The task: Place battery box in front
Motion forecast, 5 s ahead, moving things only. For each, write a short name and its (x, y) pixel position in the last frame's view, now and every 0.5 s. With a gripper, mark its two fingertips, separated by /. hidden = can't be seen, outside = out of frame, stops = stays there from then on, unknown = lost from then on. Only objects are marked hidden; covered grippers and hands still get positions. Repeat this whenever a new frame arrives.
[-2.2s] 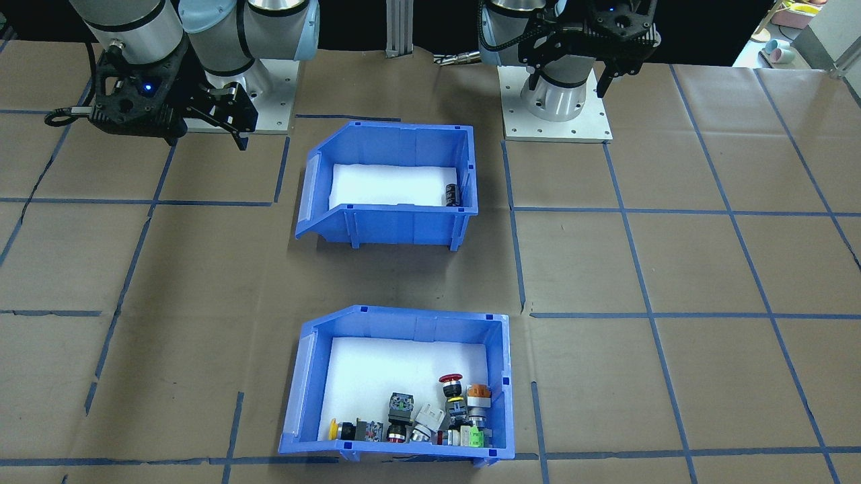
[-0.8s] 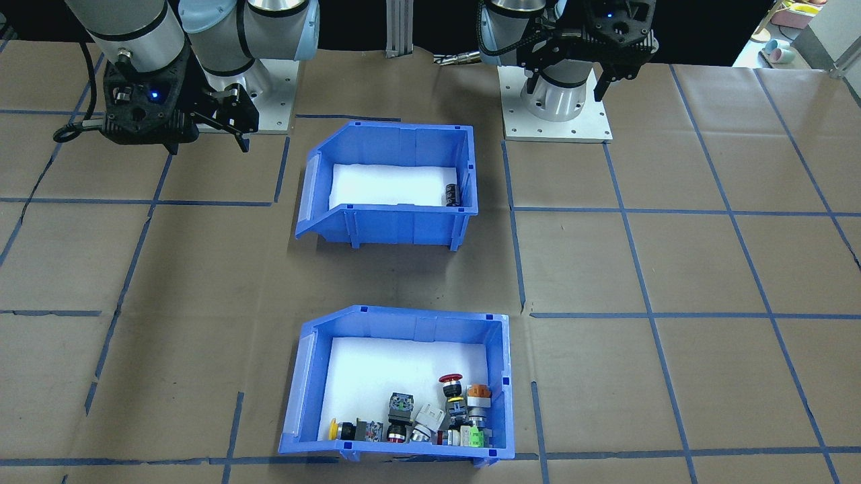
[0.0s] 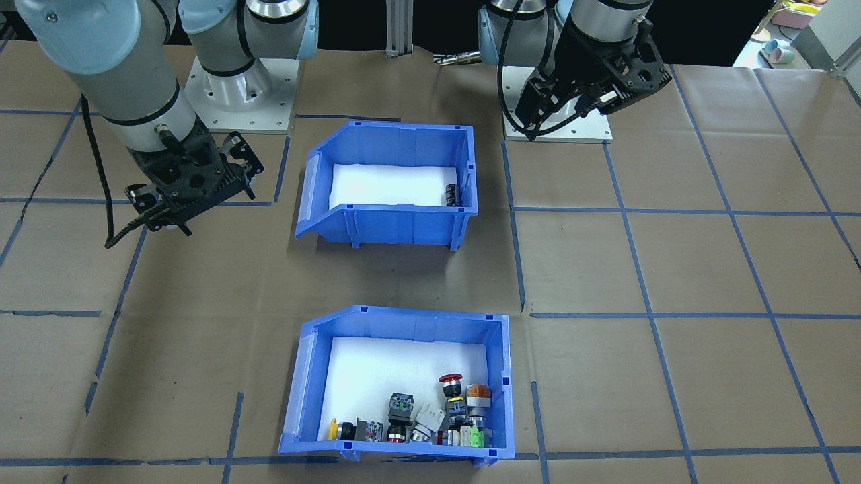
blue bin with black batteries: (389, 186) (389, 186) (389, 186) (389, 186) (389, 186) (389, 186) (389, 186) (400, 193) (420, 206) (432, 233) (428, 288)
blue bin with colorful push buttons: (400, 384) (400, 384) (400, 384) (400, 384) (400, 384) (398, 384) (390, 382) (327, 383) (220, 388) (141, 376) (117, 327)
left gripper: (252, 196)/(187, 234) (290, 267)/(246, 289) (344, 291)/(317, 300) (400, 309)/(389, 304) (436, 321)/(436, 310) (435, 323)/(435, 315) (426, 318)/(426, 310) (359, 318)/(360, 310) (245, 321)/(247, 313) (156, 308)/(159, 300) (119, 261)/(122, 254)
right gripper: (592, 116)/(543, 113) (550, 117)/(527, 111) (503, 123)/(490, 114) (456, 129)/(450, 119) (425, 134)/(425, 125) (425, 136)/(425, 129) (425, 136)/(425, 129) (433, 142)/(433, 135) (447, 152)/(447, 145) (457, 175)/(457, 168) (462, 227)/(462, 220)

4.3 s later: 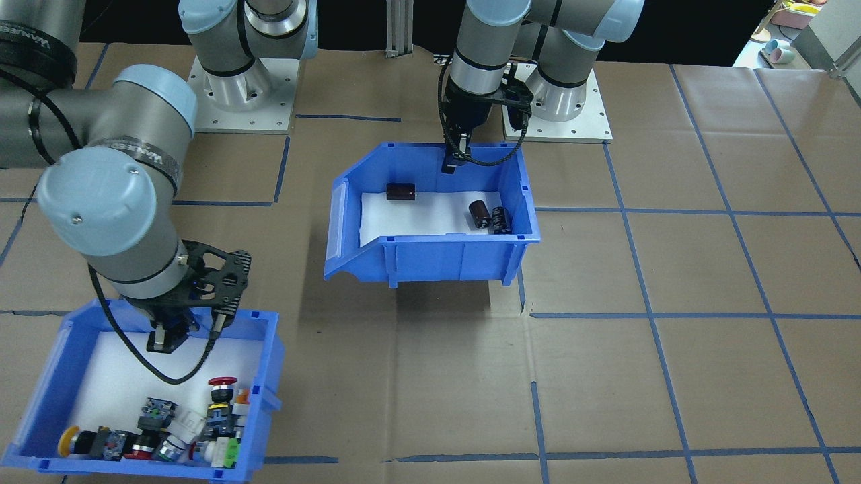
blue bin with black batteries: (433, 215) (429, 270) (425, 324) (409, 354) (393, 384) stops
blue bin with colorful push buttons: (148, 391) (125, 343) (102, 296) (101, 289) (100, 282) (124, 266) (155, 247) (197, 233) (250, 221) (302, 210) (323, 209)
left gripper: (168, 323)/(171, 315) (131, 276)/(134, 269) (95, 231)/(98, 224) (94, 225)/(96, 218) (92, 219)/(95, 212) (118, 205)/(121, 199) (152, 190)/(154, 183) (201, 177)/(202, 170) (262, 166)/(263, 159) (323, 155)/(323, 148) (345, 155)/(345, 148)
right gripper: (456, 159)/(456, 152) (460, 211)/(460, 203) (464, 262)/(464, 254) (449, 293)/(449, 285) (435, 324)/(435, 315) (478, 280)/(471, 276) (537, 217)/(519, 220) (585, 174)/(553, 175) (625, 146)/(575, 139) (666, 118)/(596, 103) (672, 111)/(599, 93)

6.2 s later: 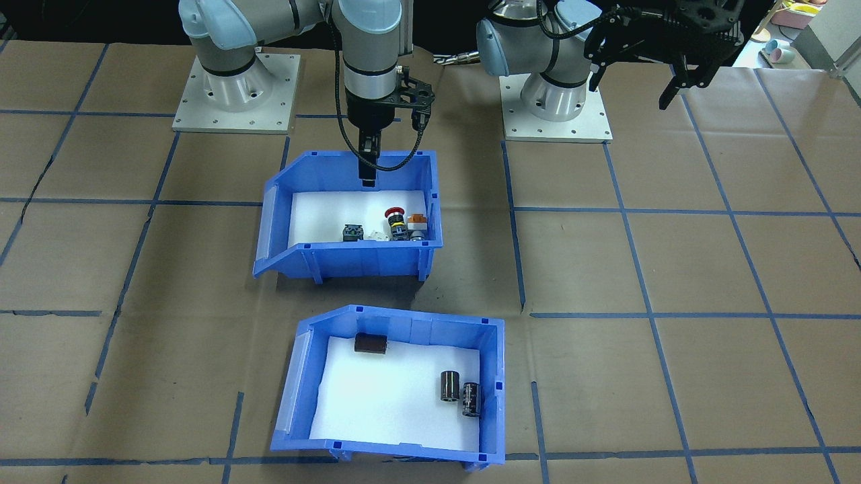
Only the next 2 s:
left gripper: (369, 165)/(369, 157) (342, 159)/(325, 158) (302, 162)/(264, 165) (254, 173)/(192, 177) (223, 180)/(145, 184)

